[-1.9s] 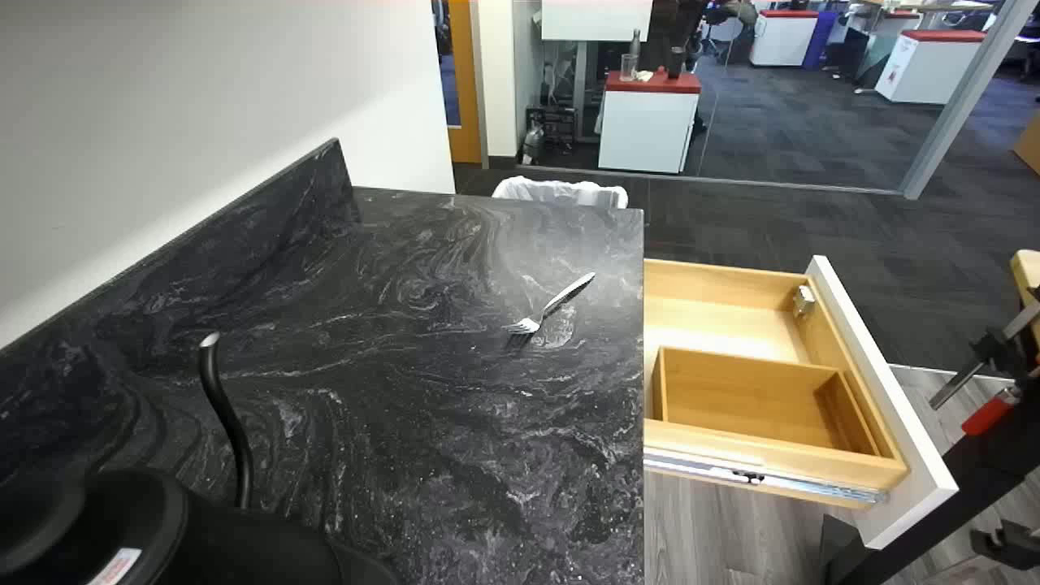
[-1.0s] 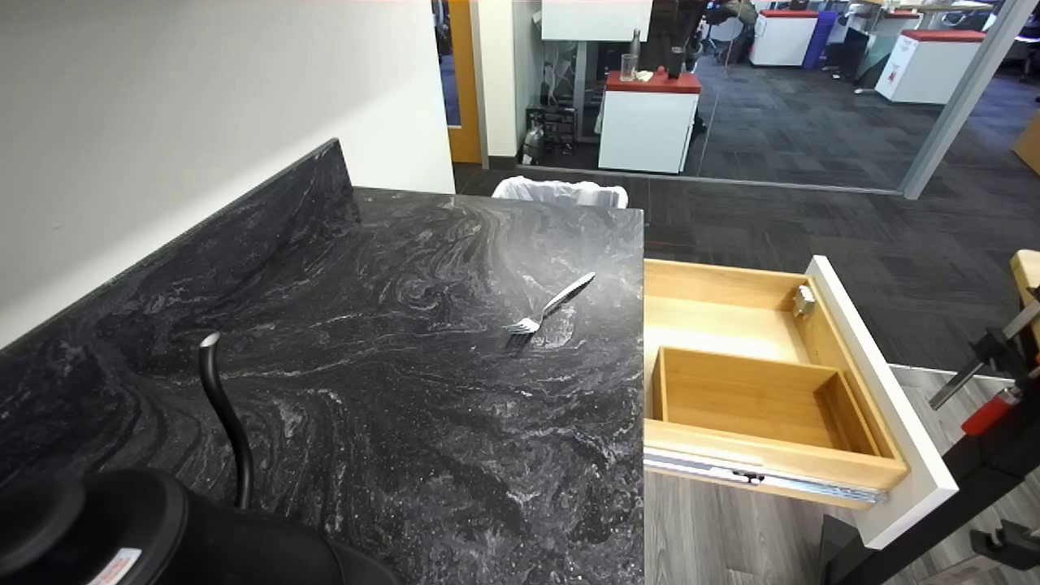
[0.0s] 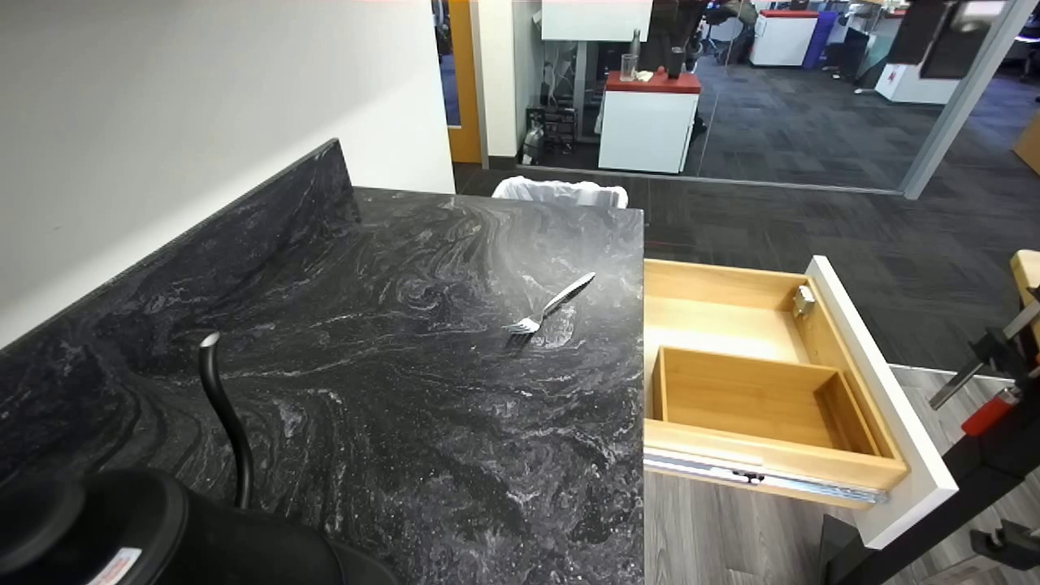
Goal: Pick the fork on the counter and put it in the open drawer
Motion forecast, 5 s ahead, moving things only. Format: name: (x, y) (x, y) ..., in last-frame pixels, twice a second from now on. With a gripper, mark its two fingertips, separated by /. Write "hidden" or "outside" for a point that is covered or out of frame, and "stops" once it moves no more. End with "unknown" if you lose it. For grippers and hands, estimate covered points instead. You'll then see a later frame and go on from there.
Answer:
gripper: (903, 59)/(937, 71) (796, 144)/(858, 164) (737, 167)/(814, 184) (687, 144)/(761, 165) (690, 149)/(764, 170) (685, 157)/(763, 178) (634, 185)/(707, 203) (585, 195)/(653, 213) (553, 217)/(617, 242) (550, 238)/(606, 268) (555, 244)/(606, 275)

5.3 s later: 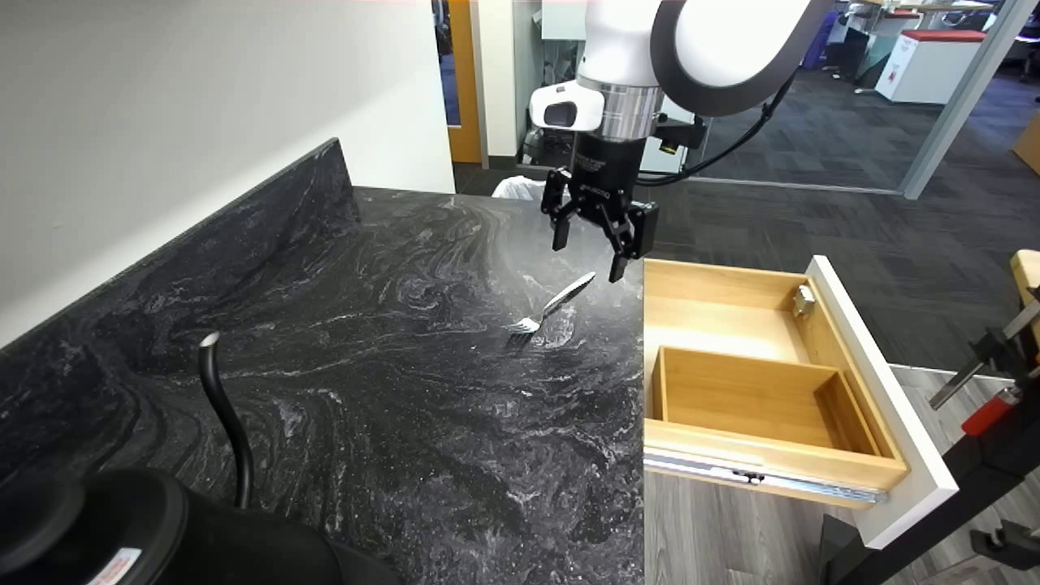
gripper: (562, 250)/(613, 278) (552, 245)/(606, 271) (551, 248)/(606, 273) (551, 248)/(607, 273) (549, 258)/(605, 283) (514, 309)/(567, 335) (476, 235)/(520, 266) (516, 249)/(557, 276) (529, 259)/(570, 284) (532, 265)/(571, 290) (524, 279)/(565, 305)

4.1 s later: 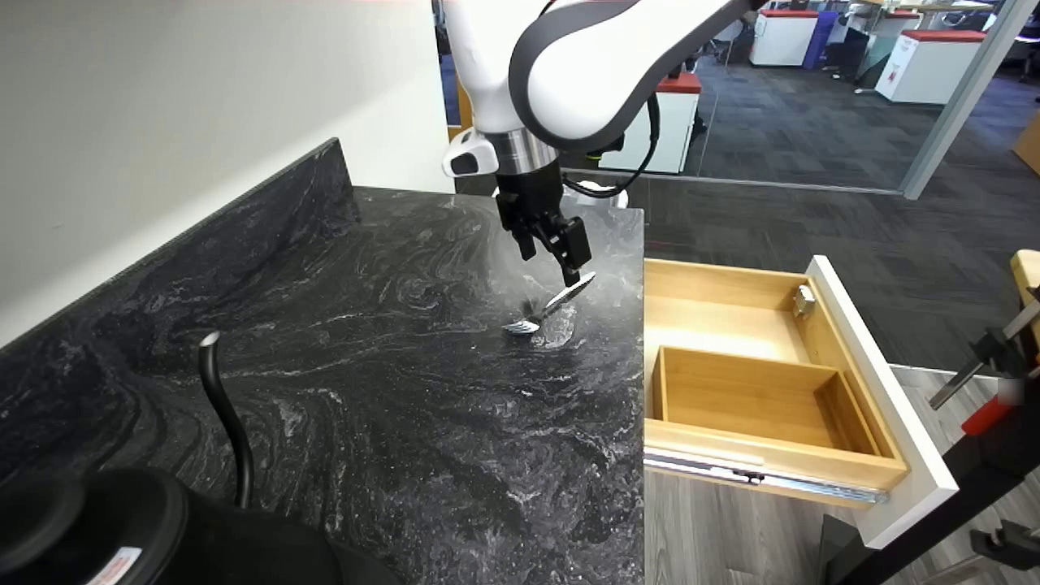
gripper: (531, 259)/(571, 283) (532, 270)/(572, 294) (521, 282)/(562, 309) (528, 288)/(568, 316) (525, 285)/(564, 314) (525, 287)/(565, 316) (534, 283)/(571, 310) (550, 283)/(575, 300) (566, 294)/(570, 297) (565, 295)/(570, 298) (566, 297)/(578, 305)

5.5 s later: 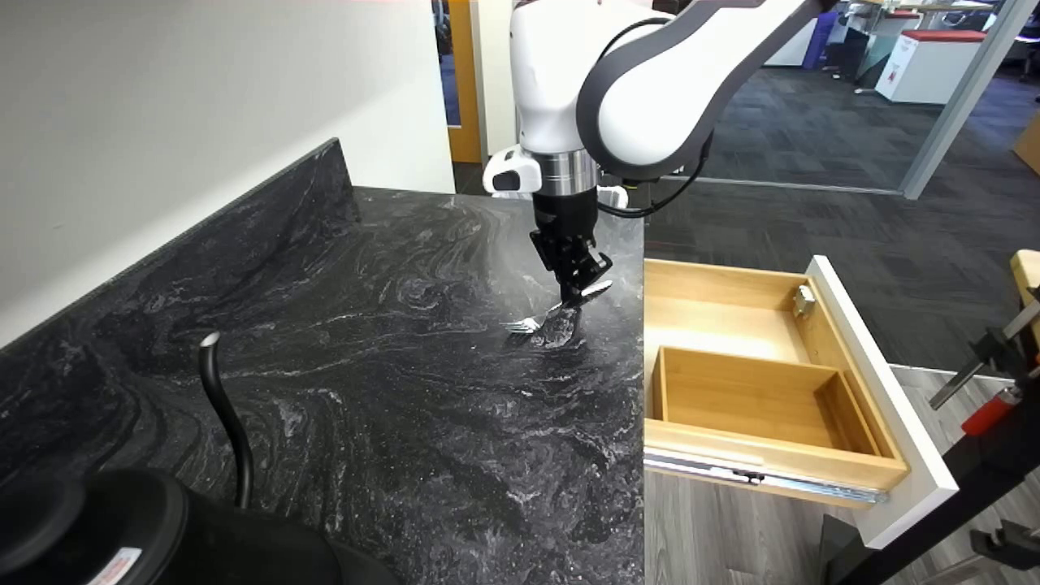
silver fork: (557, 307) (551, 292) (576, 281) (604, 270) (637, 262) (707, 277) (772, 292) (790, 316) (796, 352) (783, 375) (769, 398)
gripper: (570, 300)/(574, 303) (563, 287)/(567, 289) (568, 259)/(572, 262) (600, 252)/(603, 256) (652, 255)/(656, 259) (739, 265)/(742, 269) (787, 290)/(791, 295) (803, 311)/(806, 316) (812, 353)/(815, 358) (787, 362)/(790, 367) (786, 361)/(794, 375)

